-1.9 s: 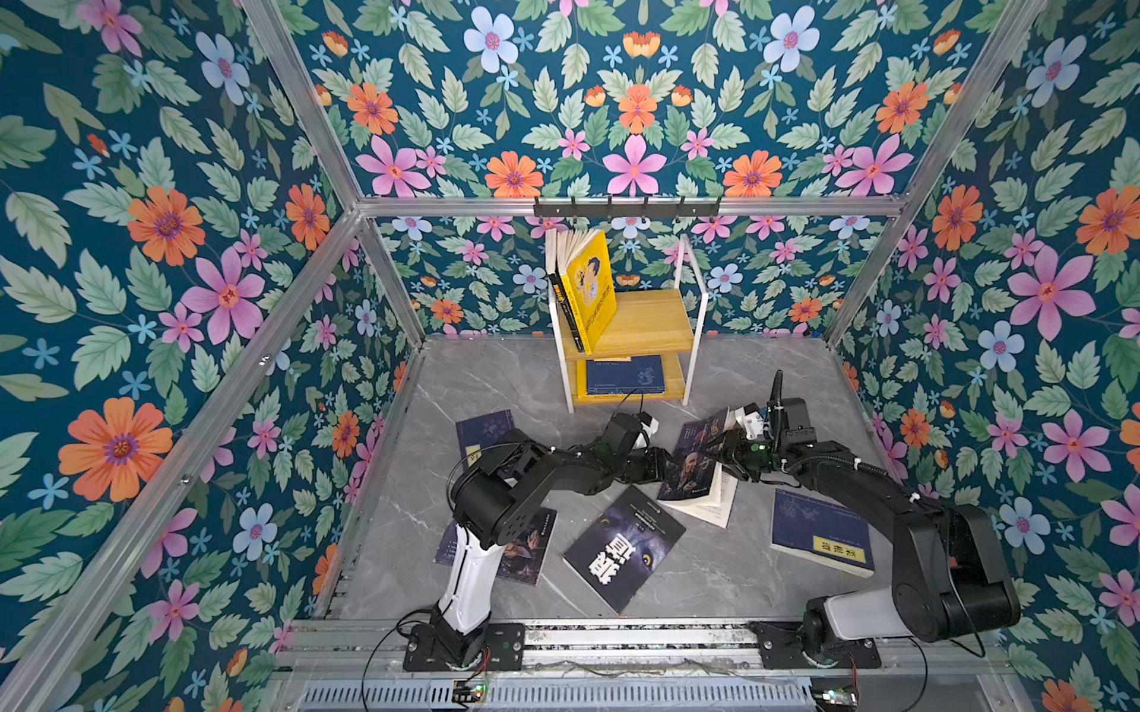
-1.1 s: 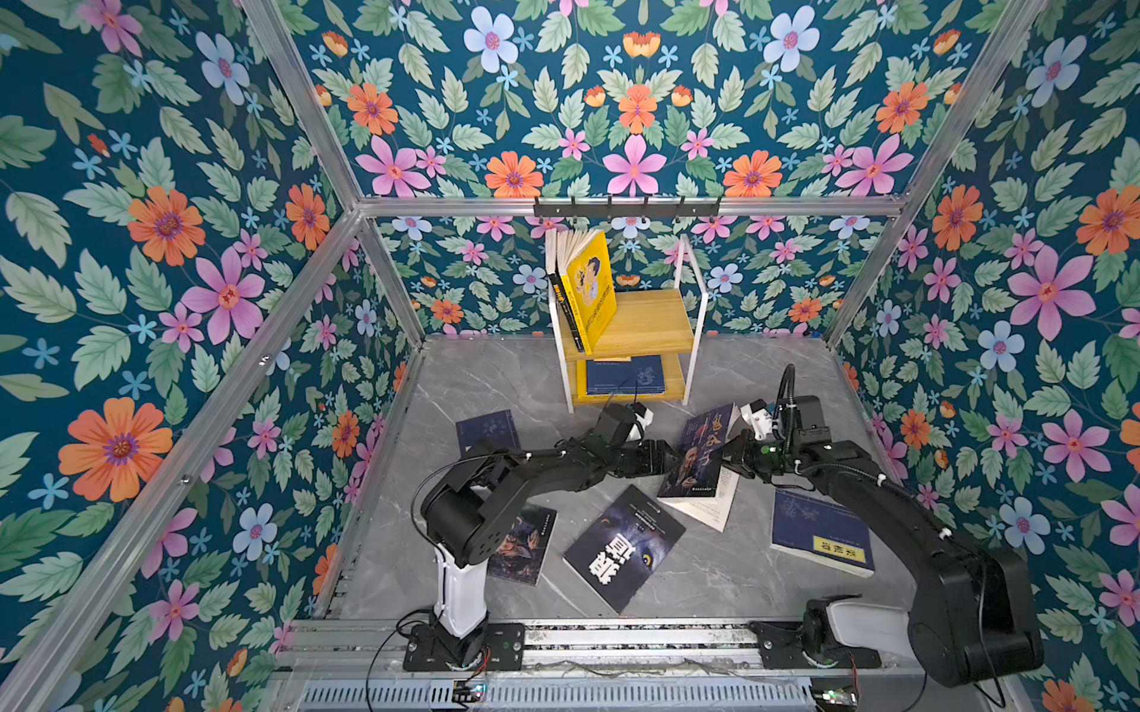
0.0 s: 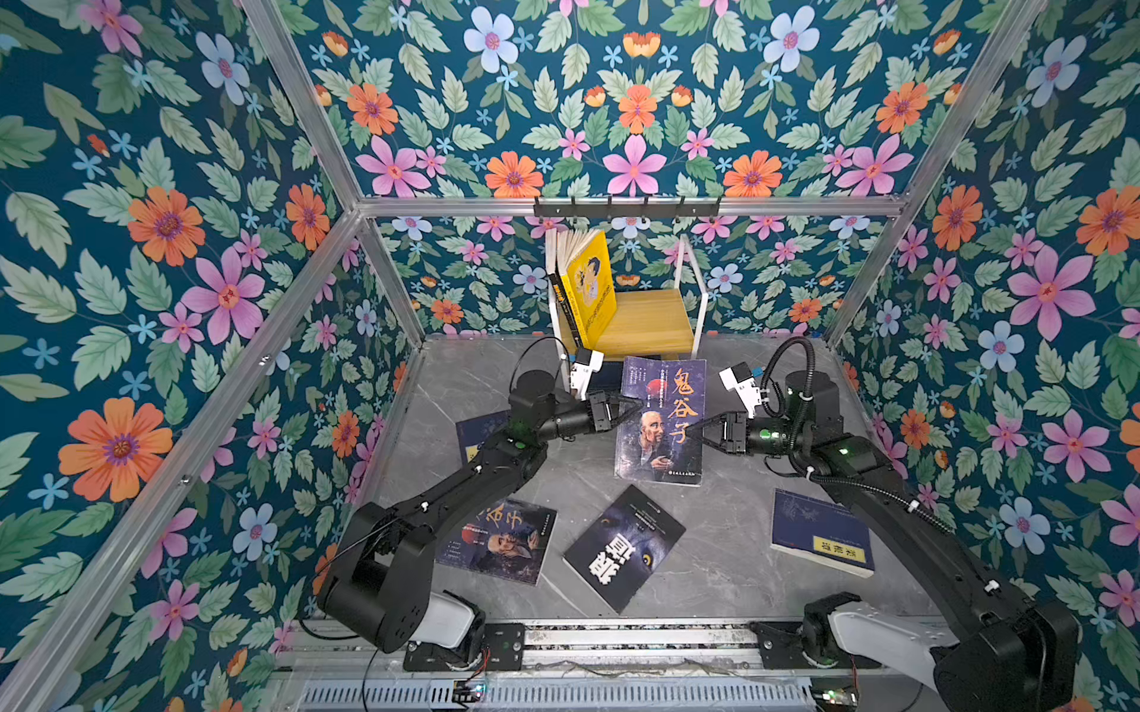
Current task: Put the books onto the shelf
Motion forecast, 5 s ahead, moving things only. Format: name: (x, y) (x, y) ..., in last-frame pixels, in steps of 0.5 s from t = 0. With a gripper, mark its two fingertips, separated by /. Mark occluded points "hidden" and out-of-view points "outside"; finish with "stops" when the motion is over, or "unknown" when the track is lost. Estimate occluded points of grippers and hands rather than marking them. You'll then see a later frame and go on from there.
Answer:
purple portrait book: (661, 420) (639, 390) (636, 384) (631, 379) (637, 402) (641, 429) (632, 445) (622, 438) (602, 427) (589, 419) (590, 415)
left gripper: (643, 404)/(639, 413) (618, 372)/(615, 381) (614, 368)/(611, 377) (609, 364)/(606, 374) (592, 342)/(590, 350) (586, 379)/(584, 384) (615, 433)/(611, 438) (604, 420)/(602, 425) (579, 412)/(578, 418) (565, 405)/(563, 412) (560, 395)/(559, 402)
right gripper: (686, 425)/(689, 434) (679, 420)/(684, 429) (666, 398)/(672, 410) (651, 381)/(656, 392) (654, 402)/(657, 409) (659, 427)/(663, 434) (645, 443)/(650, 450) (647, 459)/(654, 465) (609, 448)/(617, 451) (583, 438)/(592, 439) (585, 431)/(594, 430)

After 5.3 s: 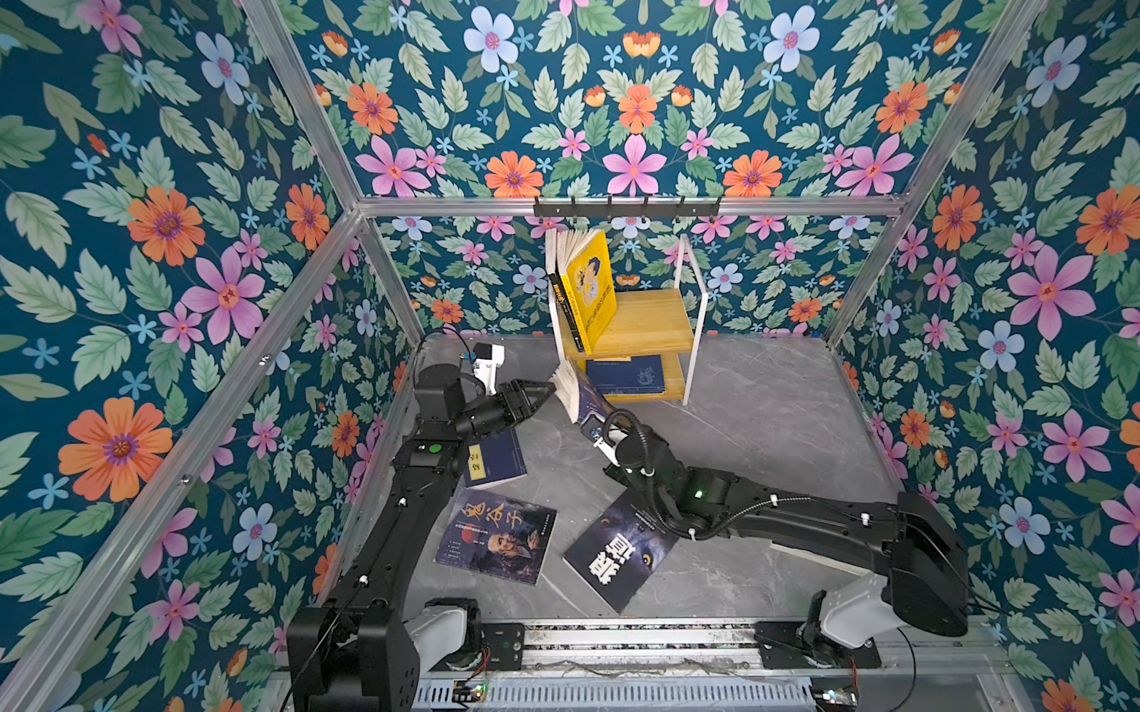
purple portrait book: (593, 411) (652, 349) (645, 291) (611, 288) (591, 294) stops
left gripper: (554, 384)/(552, 390) (541, 390)/(527, 422) (541, 396)/(528, 429) (547, 399)/(533, 431) (547, 399)/(533, 431) (547, 401)/(533, 433) (544, 401)/(530, 434) (543, 401)/(529, 434) (543, 401)/(529, 434) (541, 401)/(529, 433) (566, 437)/(546, 465)
right gripper: (595, 429)/(604, 425) (659, 383)/(670, 379) (643, 335)/(654, 333) (609, 329)/(620, 328) (597, 335)/(607, 333) (582, 342)/(604, 338) (594, 357)/(610, 344) (595, 344)/(606, 333) (588, 345)/(595, 333) (586, 342)/(593, 333) (607, 396)/(621, 405)

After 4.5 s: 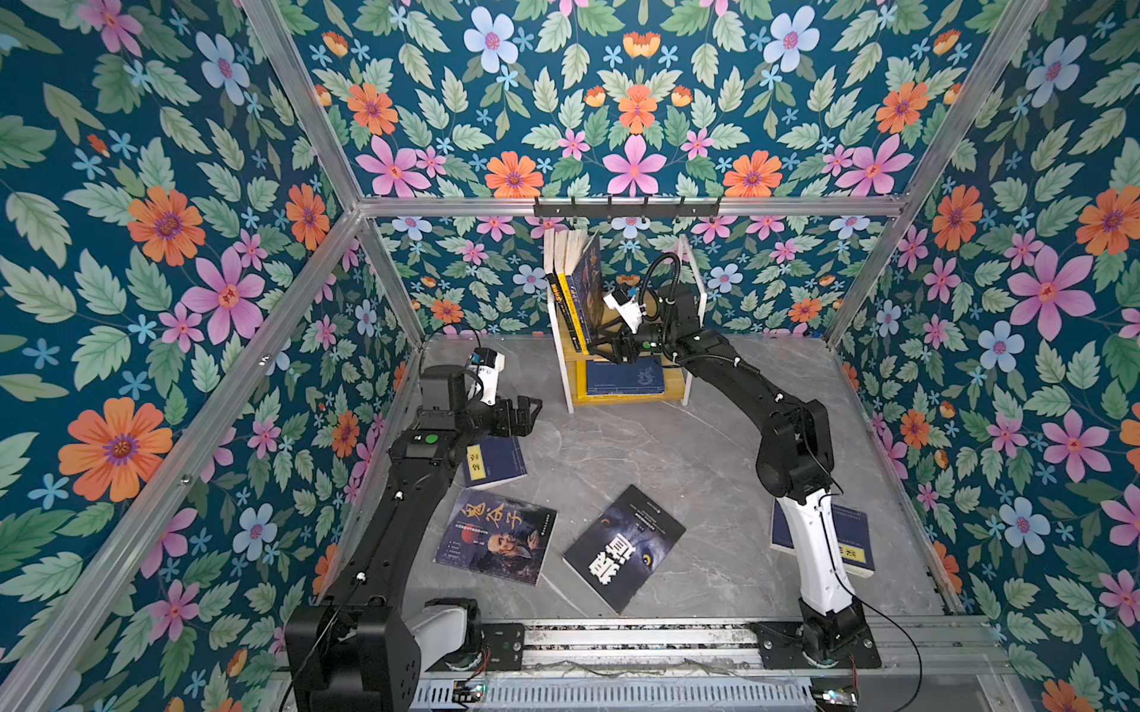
dark book with white title: (625, 546) (625, 546) (625, 546) (625, 546) (625, 546) (634, 527) (633, 510) (627, 509) stops
left gripper: (541, 401)/(529, 433) (566, 437)/(546, 465) (590, 473)/(563, 498) (577, 540)/(566, 561) (575, 575)/(572, 593) (587, 520)/(574, 535) (584, 468)/(562, 486) (581, 469)/(563, 489) (591, 473)/(578, 491) (593, 468)/(582, 485) (595, 467)/(588, 475)
right gripper: (586, 342)/(593, 333) (607, 396)/(621, 405) (627, 450)/(648, 477) (648, 479)/(661, 499) (657, 500)/(664, 516) (658, 507)/(662, 525) (666, 508)/(663, 531) (659, 507)/(653, 530) (656, 507)/(649, 530) (653, 504)/(647, 523) (651, 504)/(647, 517)

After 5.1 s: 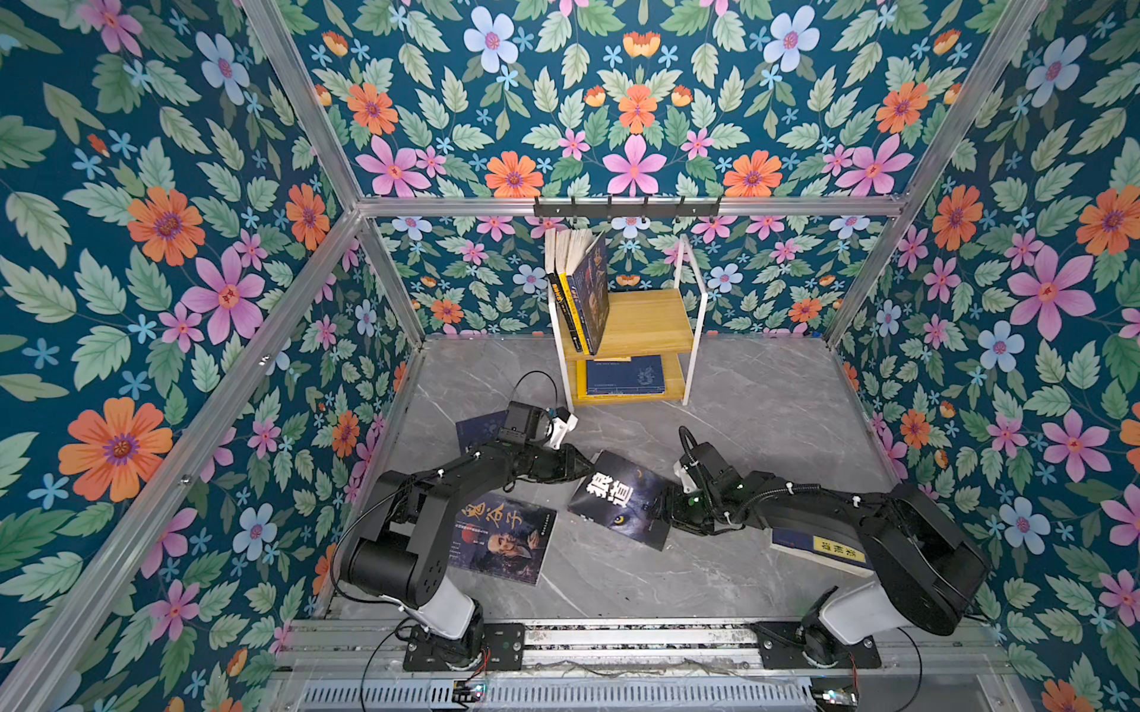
dark book with white title: (625, 500) (622, 500) (616, 497) (618, 491) (620, 491) (620, 491) (620, 491) (620, 492) (619, 491) (616, 483) (615, 479)
left gripper: (595, 466)/(590, 473) (593, 470)/(581, 488) (593, 470)/(584, 479) (586, 461)/(583, 472) (588, 461)/(584, 472) (588, 461)/(584, 472) (588, 463)/(584, 472) (586, 461)/(582, 470) stops
right gripper: (650, 504)/(647, 516) (650, 502)/(647, 518) (643, 500)/(639, 514) (648, 500)/(645, 515) (664, 500)/(666, 518) (636, 504)/(645, 532) (595, 498)/(606, 513) (601, 502)/(613, 508) (606, 499)/(616, 504) stops

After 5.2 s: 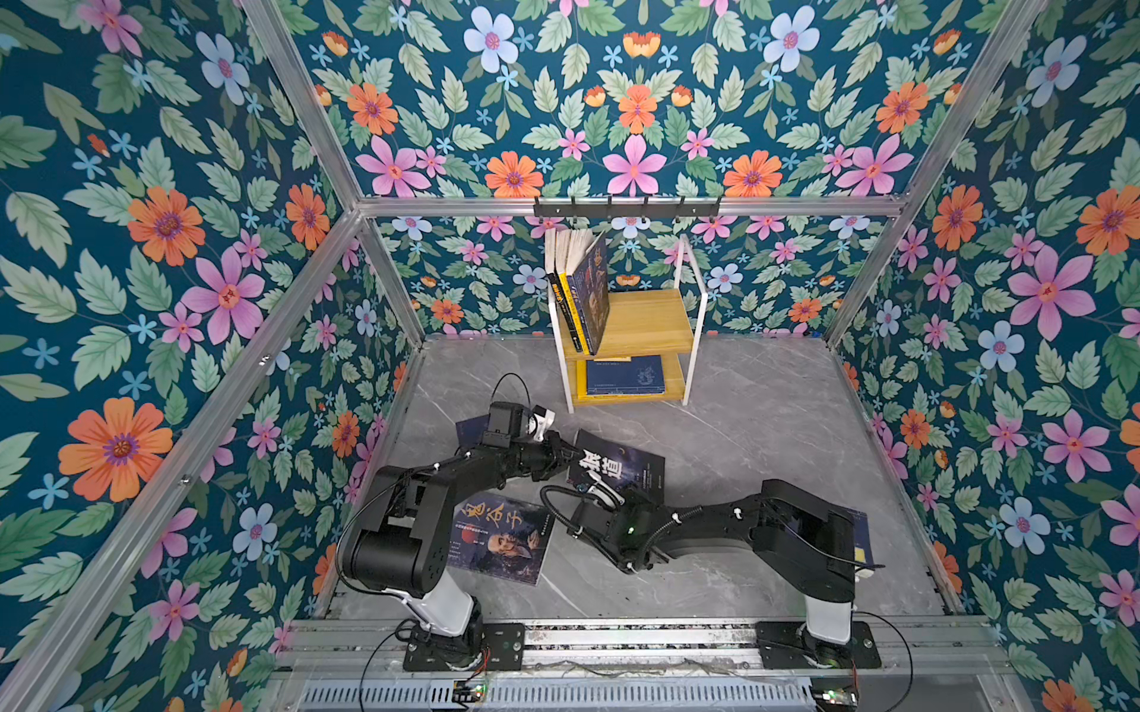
dark book with white title: (616, 475) (625, 475) (627, 457) (641, 404) (654, 351) (652, 301) (623, 285) (606, 291) (595, 294) stops
left gripper: (584, 452)/(579, 463) (581, 440)/(577, 445) (559, 434)/(558, 440) (539, 430)/(536, 442) (520, 425)/(514, 445) stops
right gripper: (606, 477)/(616, 482) (615, 484)/(623, 484) (616, 472)/(627, 468) (634, 431)/(645, 427) (652, 390)/(663, 386) (650, 348)/(661, 346) (624, 330)/(635, 328) (609, 332)/(620, 330) (599, 337)/(611, 336) (590, 344)/(610, 339) (587, 350)/(609, 339)

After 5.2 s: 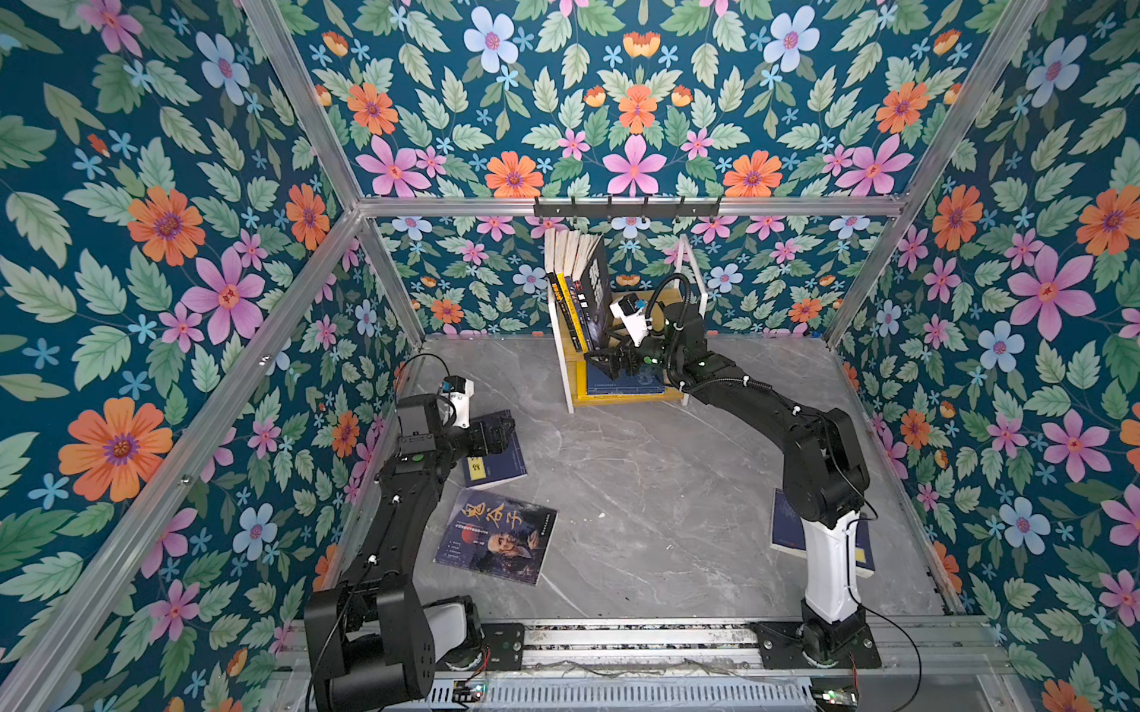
blue book with yellow label: (492, 449) (492, 449) (492, 449) (492, 449) (492, 449) (492, 449) (492, 449) (492, 449) (495, 449) (521, 461) (547, 479)
left gripper: (515, 420)/(508, 443) (515, 420)/(508, 443) (515, 420)/(508, 443) (515, 420)/(508, 443) (515, 420)/(508, 443) (511, 419)/(504, 442) (496, 413)/(492, 437) (473, 418)/(475, 434) (485, 425)/(483, 438) (529, 423)/(523, 436) (563, 438)/(558, 449)
right gripper: (588, 352)/(607, 338) (588, 345)/(600, 333) (588, 344)/(597, 333) (589, 344)/(599, 333) (591, 345)/(601, 333) (598, 354)/(616, 330) (593, 376)/(612, 358) (572, 420)/(593, 445) (582, 455)/(602, 479) (615, 474)/(635, 502) (627, 481)/(647, 509)

